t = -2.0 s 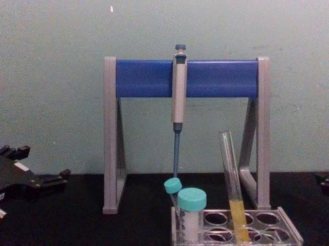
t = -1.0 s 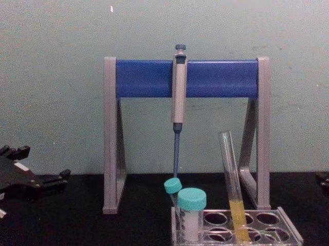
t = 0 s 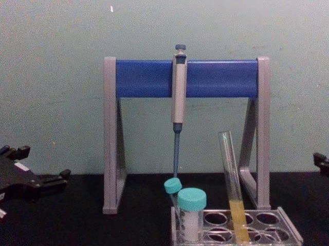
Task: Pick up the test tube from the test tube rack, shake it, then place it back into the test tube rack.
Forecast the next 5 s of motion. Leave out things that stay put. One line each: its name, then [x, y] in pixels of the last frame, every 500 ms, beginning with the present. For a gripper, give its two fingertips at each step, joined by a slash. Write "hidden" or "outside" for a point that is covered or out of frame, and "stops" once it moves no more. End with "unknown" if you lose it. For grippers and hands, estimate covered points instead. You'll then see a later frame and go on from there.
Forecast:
glass test tube with yellow liquid: [234, 191] [234, 191] [234, 191] [234, 191] [234, 191] [234, 191] [234, 191] [234, 190] [234, 187] [233, 184] [245, 147]
robot's right gripper: [317, 157]/outside [282, 145]/[317, 121] [236, 163]/[267, 139] [218, 160]/[248, 142] [212, 164]/[242, 149] [212, 168]/[241, 154] [212, 168]/[240, 154] [219, 164]/[234, 157] [224, 162]/[231, 158] [221, 152]/[228, 149] [230, 101]/[237, 98]

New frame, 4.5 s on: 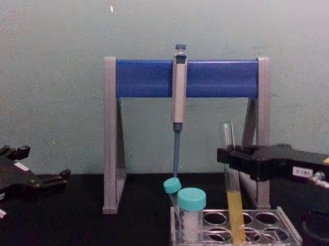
glass test tube with yellow liquid: [233, 184] [245, 147] [258, 109] [239, 102] [252, 120] [287, 129] [249, 120] [261, 138] [286, 137] [260, 125] [252, 137]
robot's right gripper: [221, 152]/[228, 149] [230, 101]/[237, 98] [252, 78]/[260, 76] [235, 70]/[242, 68] [249, 81]/[254, 79] [279, 94]/[285, 91] [243, 87]/[249, 85] [247, 95]/[251, 93] [283, 100]/[289, 97] [248, 89]/[254, 86] [242, 103]/[246, 100]

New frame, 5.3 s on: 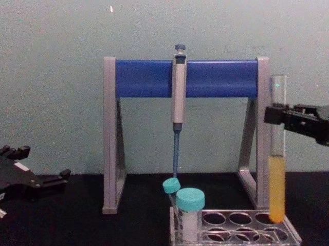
glass test tube with yellow liquid: [278, 149] [263, 128] [234, 128] [246, 132] [254, 135] [244, 143] [241, 153] [239, 160] [237, 169] [235, 178] [235, 184]
robot's right gripper: [268, 111]/[273, 108] [254, 95]/[261, 92] [225, 89]/[230, 87] [243, 107]/[248, 103] [248, 97]/[253, 94] [237, 110]/[243, 107] [234, 120]/[240, 117] [232, 127]/[238, 123] [230, 135]/[236, 132] [225, 146]/[231, 142] [224, 155]/[230, 151]

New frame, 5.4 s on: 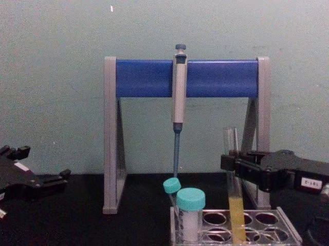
robot's right gripper: [224, 159]/[230, 156] [223, 163]/[228, 159] [222, 164]/[228, 160] [222, 164]/[228, 160] [218, 166]/[229, 158] [212, 170]/[235, 154] [212, 171]/[236, 154] [214, 151]/[239, 134] [252, 104]/[287, 91] [283, 158]/[323, 150] [283, 179]/[323, 173]

